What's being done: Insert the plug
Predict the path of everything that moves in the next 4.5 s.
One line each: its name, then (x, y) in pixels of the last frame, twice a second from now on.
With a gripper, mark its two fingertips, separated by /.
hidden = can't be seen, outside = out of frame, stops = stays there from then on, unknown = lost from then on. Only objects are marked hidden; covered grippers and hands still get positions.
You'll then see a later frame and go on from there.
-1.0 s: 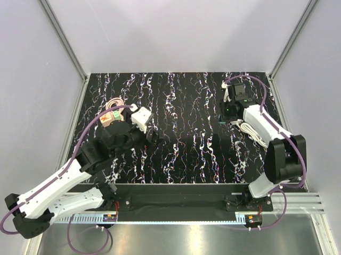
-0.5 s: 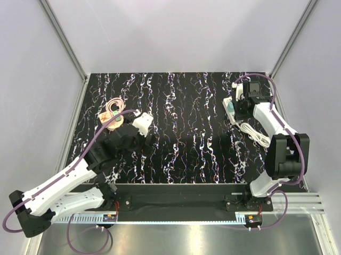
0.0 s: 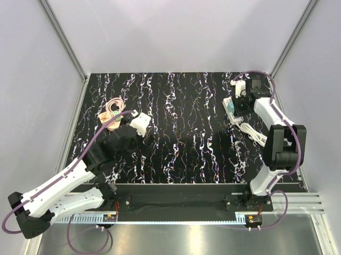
robot's left gripper: (133, 132)/(151, 142) (133, 132)/(151, 142) (133, 132)/(151, 142) (133, 131)/(151, 142) (133, 131)/(150, 142) (132, 131)/(150, 142) (131, 131)/(149, 142) (131, 131)/(149, 142) (128, 130)/(147, 140) (139, 126)/(157, 134)
robot's right gripper: (236, 114)/(240, 113) (235, 113)/(239, 112) (234, 115)/(238, 114) (234, 115)/(238, 114) (234, 116)/(238, 115) (234, 116)/(238, 115) (234, 116)/(238, 115) (230, 117)/(242, 115) (223, 99)/(238, 103) (221, 116)/(232, 123)

